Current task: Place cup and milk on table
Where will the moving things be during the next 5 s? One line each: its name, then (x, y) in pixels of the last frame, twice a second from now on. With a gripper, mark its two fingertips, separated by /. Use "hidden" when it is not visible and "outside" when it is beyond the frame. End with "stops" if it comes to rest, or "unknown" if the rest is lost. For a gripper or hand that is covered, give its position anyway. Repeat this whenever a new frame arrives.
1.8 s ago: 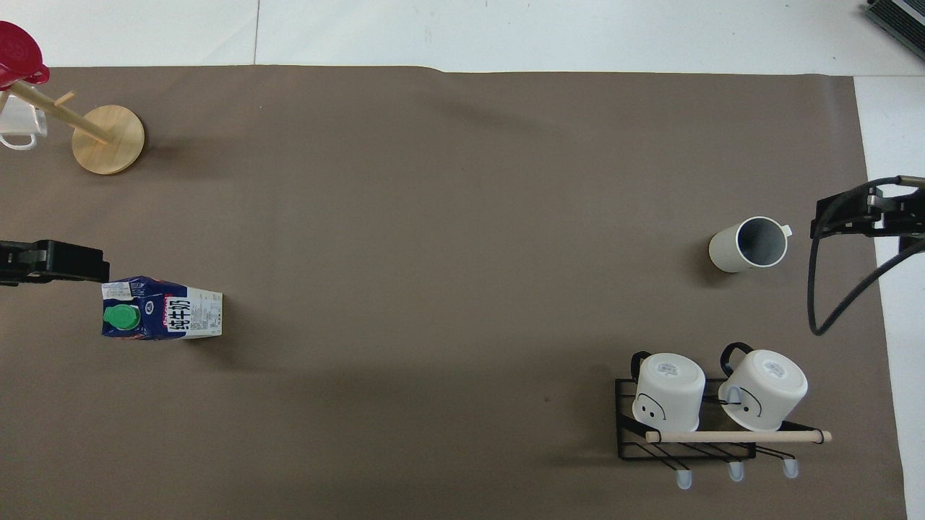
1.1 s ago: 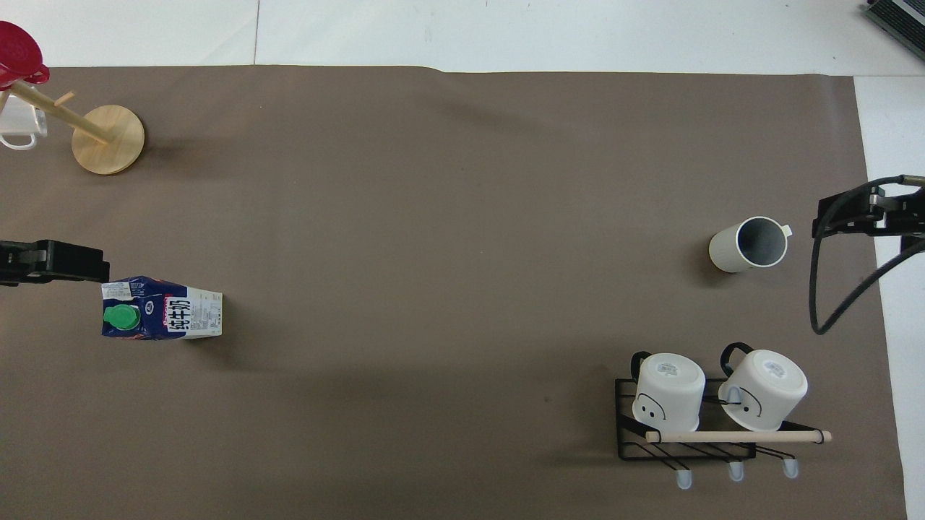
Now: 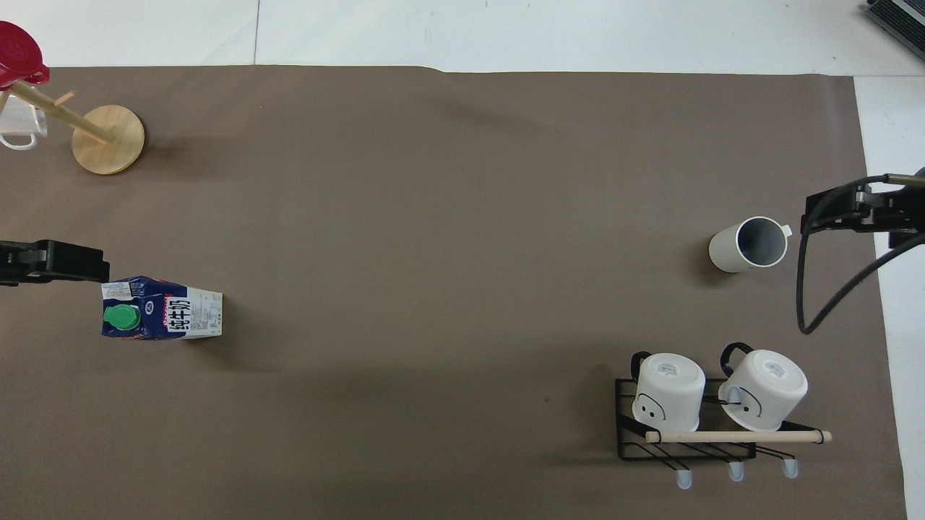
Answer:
white cup with grey interior: (749, 244) (749, 244) (749, 244) (749, 244) (749, 244) (749, 244) (749, 244) (749, 244) (746, 241) (707, 234) (661, 230)
robot's left gripper: (98, 271)/(11, 275) (98, 271)/(11, 275) (98, 271)/(11, 275) (98, 271)/(11, 275) (98, 274)/(12, 279) (98, 277)/(12, 282) (98, 278)/(12, 282) (93, 283)/(6, 288) (86, 294)/(1, 299) (108, 301)/(29, 302) (120, 308)/(48, 304)
robot's right gripper: (892, 238)/(809, 225) (899, 238)/(815, 224) (899, 238)/(815, 224) (895, 218)/(813, 205) (839, 193)/(769, 188) (791, 198)/(732, 195) (763, 228)/(710, 225) (757, 236)/(706, 234) (733, 241)/(724, 241) (700, 219)/(698, 219) (593, 232)/(590, 232)

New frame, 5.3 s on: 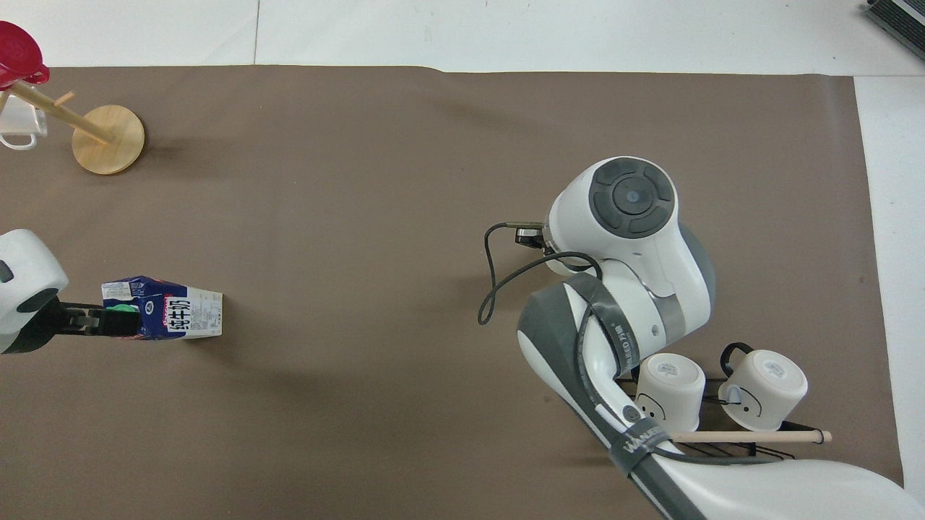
blue milk carton with green cap: (162, 309) (162, 309) (162, 309) (161, 309) (160, 308) (170, 300) (243, 273) (337, 277) (394, 281) (401, 280) (403, 279)
robot's left gripper: (131, 320)/(62, 314) (145, 318)/(79, 313) (155, 314)/(91, 309) (156, 312)/(102, 307) (152, 311)/(112, 307) (153, 304)/(118, 302) (235, 268)/(203, 271) (347, 274)/(317, 279) (407, 282)/(379, 287) (412, 276)/(371, 283) (402, 268)/(340, 276)
robot's right gripper: (552, 244)/(549, 244) (487, 274)/(485, 273) (499, 276)/(468, 269) (519, 253)/(463, 238) (640, 226)/(576, 205) (827, 230)/(749, 214) (869, 235)/(786, 223) (877, 224)/(792, 215) stops

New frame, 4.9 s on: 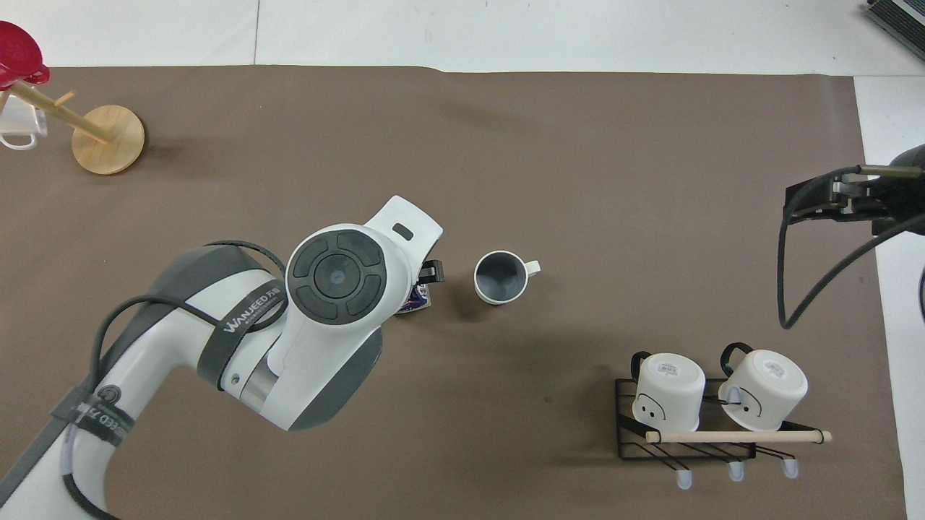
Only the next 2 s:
robot's left gripper: (417, 272)/(357, 282) (316, 264)/(242, 269) (180, 270)/(97, 273) (136, 280)/(50, 286) (126, 280)/(40, 286)

